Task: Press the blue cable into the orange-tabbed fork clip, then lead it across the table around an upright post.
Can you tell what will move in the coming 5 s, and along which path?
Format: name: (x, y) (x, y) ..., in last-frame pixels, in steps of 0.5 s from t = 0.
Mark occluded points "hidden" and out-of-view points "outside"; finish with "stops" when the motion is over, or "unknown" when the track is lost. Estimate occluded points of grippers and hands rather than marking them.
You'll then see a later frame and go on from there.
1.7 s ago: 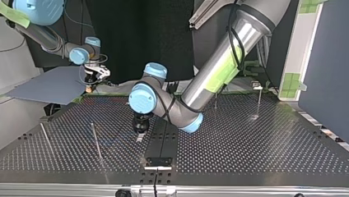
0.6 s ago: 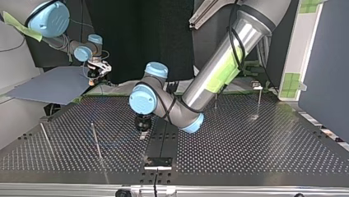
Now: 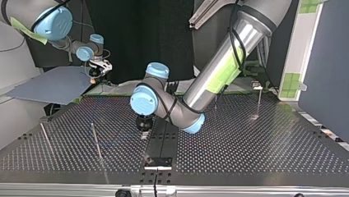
robot's left gripper: (142, 133) (143, 130) (144, 123) (137, 124) (118, 122) (106, 118) (111, 121) (116, 123) (116, 122) (119, 122) (127, 128)

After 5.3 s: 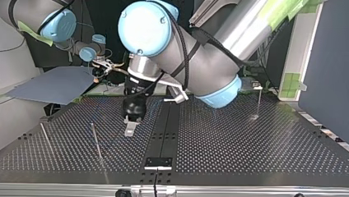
robot's left gripper: (129, 129) (136, 127) (146, 117) (157, 108) (168, 99) (174, 89) (179, 78) (186, 68) (191, 56) (198, 45) (199, 45)

